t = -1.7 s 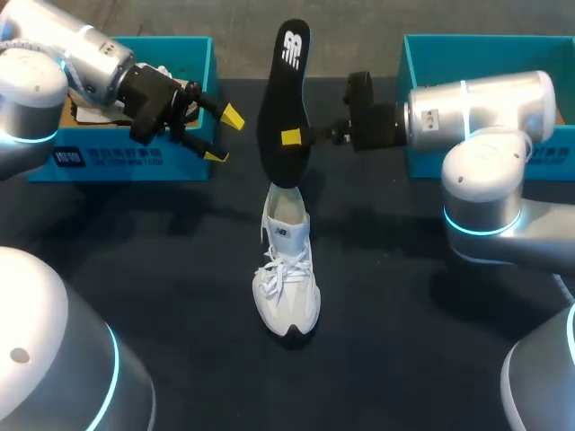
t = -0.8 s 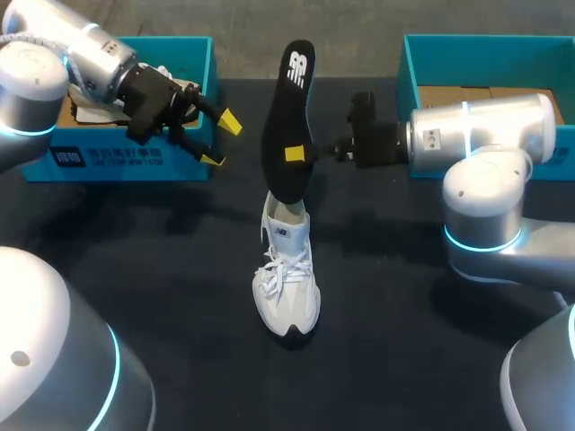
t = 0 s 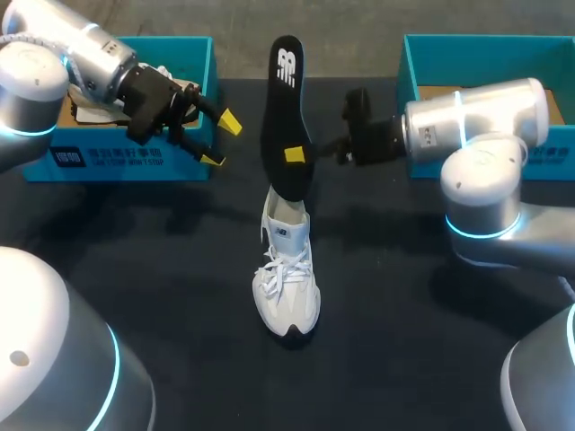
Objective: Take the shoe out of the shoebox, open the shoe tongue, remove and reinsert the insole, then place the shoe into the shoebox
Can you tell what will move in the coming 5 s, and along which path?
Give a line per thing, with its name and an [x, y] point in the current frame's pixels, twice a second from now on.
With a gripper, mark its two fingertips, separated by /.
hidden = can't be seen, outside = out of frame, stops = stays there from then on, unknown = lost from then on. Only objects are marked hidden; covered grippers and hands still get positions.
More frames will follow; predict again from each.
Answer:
black insole: [287, 123] [288, 126] [289, 131] [290, 137] [290, 140] [287, 140] [285, 139] [281, 142] [277, 150] [278, 158] [280, 168]
robot's left gripper: [237, 132]/[222, 159] [227, 135]/[211, 162] [220, 137]/[204, 165] stops
robot's right gripper: [287, 155]/[287, 155] [290, 158]/[290, 158] [287, 163]/[287, 163] [290, 170]/[291, 169] [291, 169]/[291, 169] [290, 162]/[290, 161] [284, 165]/[284, 165] [280, 176]/[281, 175] [279, 181]/[279, 181] [278, 191]/[278, 191] [281, 202]/[281, 201]

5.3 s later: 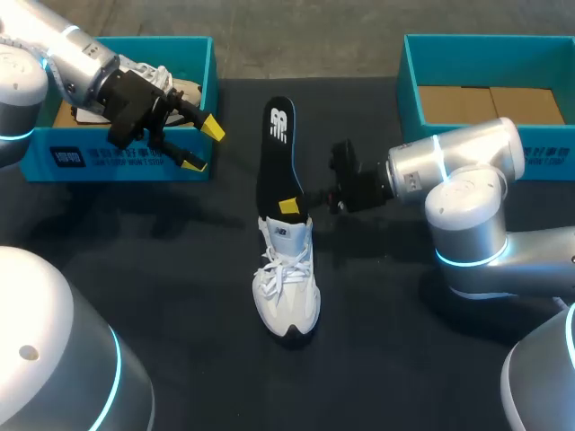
black insole: [281, 175] [282, 174] [284, 175] [284, 181] [282, 189] [282, 195] [284, 193] [285, 195] [285, 198] [285, 201] [284, 203]
robot's left gripper: [220, 138]/[204, 166] [220, 138]/[204, 166] [220, 138]/[204, 166] [220, 138]/[204, 166] [225, 143]/[208, 171] [227, 150]/[210, 179] stops
robot's right gripper: [281, 208]/[282, 208] [280, 207]/[282, 205] [277, 198]/[280, 193] [279, 202]/[279, 202] [279, 211]/[279, 210] [279, 217]/[279, 217] [273, 209]/[278, 202] [276, 203]/[276, 202] [273, 215]/[273, 214] [271, 210]/[274, 204] [275, 201]/[277, 199]

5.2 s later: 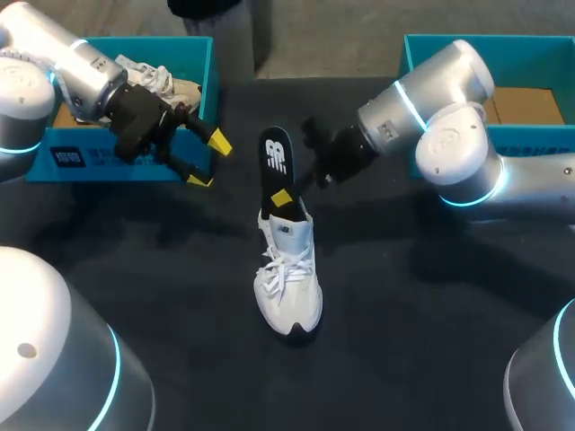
black insole: [283, 204] [283, 208] [283, 213] [283, 217] [281, 224] [282, 227] [282, 233] [283, 238] [284, 239] [284, 246] [286, 249]
robot's right gripper: [275, 202]/[276, 201] [272, 216]/[273, 215] [273, 207]/[277, 201] [280, 205]/[284, 201] [279, 213]/[279, 213] [277, 215]/[280, 212] [278, 206]/[278, 205] [279, 221]/[279, 220] [274, 208]/[278, 203] [276, 211]/[277, 210] [275, 219]/[280, 215]

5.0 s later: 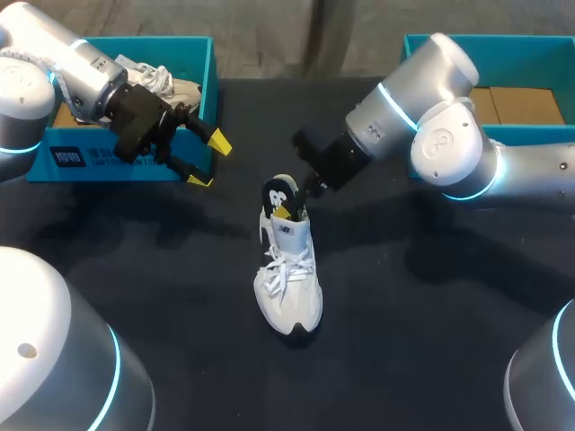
black insole: [286, 249] [285, 247] [286, 253] [286, 259] [287, 254] [287, 257] stops
robot's right gripper: [275, 219]/[280, 215] [275, 205]/[280, 200] [280, 211]/[280, 210] [280, 220]/[281, 219] [272, 212]/[280, 207] [274, 206]/[281, 200] [279, 216]/[280, 216] [276, 220]/[281, 216] [267, 215]/[283, 203] [268, 210]/[286, 197] [272, 205]/[290, 191]

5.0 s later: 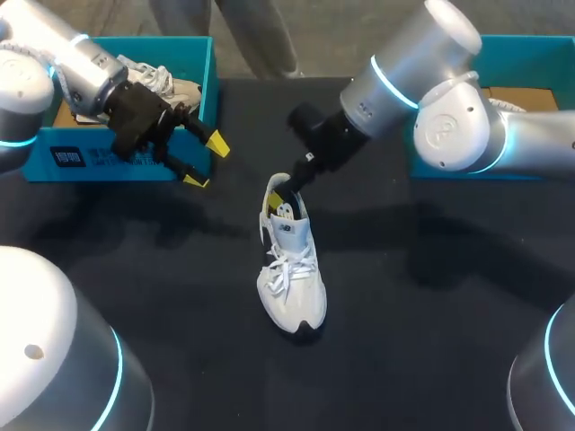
robot's left gripper: [224, 153]/[206, 180] [213, 143]/[191, 168] [196, 133]/[171, 154] [179, 121]/[150, 141] [169, 120]/[140, 140] [159, 115]/[128, 134] stops
robot's right gripper: [272, 205]/[290, 191] [282, 192]/[298, 186] [297, 190]/[297, 190] [299, 192]/[299, 192] [288, 194]/[288, 194] [290, 204]/[290, 204] [290, 214]/[290, 214] [286, 223]/[286, 223] [290, 232]/[290, 232] [281, 235]/[281, 235] [286, 220]/[286, 220]

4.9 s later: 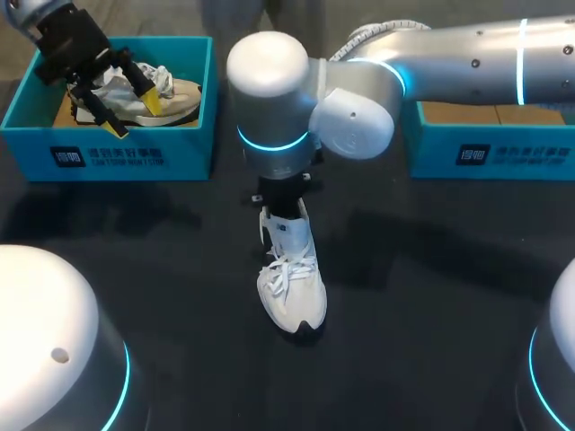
robot's right gripper: [284, 221]/[284, 221] [283, 225]/[283, 225] [283, 210]/[283, 210] [282, 216]/[282, 216] [282, 212]/[282, 212] [291, 215]/[291, 215] [284, 219]/[284, 219] [285, 217]/[285, 217] [282, 210]/[282, 210] [288, 217]/[288, 217] [289, 216]/[289, 216]

